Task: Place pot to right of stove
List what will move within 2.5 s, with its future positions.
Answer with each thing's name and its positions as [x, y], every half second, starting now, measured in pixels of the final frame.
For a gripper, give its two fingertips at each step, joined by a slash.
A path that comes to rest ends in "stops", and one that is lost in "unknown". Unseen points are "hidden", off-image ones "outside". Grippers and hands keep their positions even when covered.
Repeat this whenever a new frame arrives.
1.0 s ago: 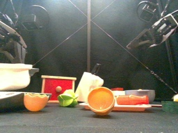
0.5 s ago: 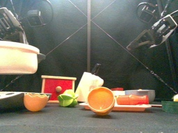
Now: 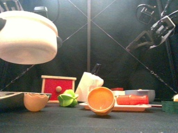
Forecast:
white pot with gray handles: [27, 38] [30, 56] [17, 90] [27, 82] [39, 94] [38, 94]
left gripper: [22, 34]/[26, 33] [32, 54]/[36, 53] [38, 81]/[43, 79] [43, 83]/[48, 82] [48, 84]/[53, 83] [46, 82]/[54, 81]
right gripper: [126, 49]/[128, 51] [126, 49]/[128, 51] [127, 49]/[128, 52] [127, 50]/[129, 53] [128, 52]/[130, 54] [128, 52]/[130, 55]

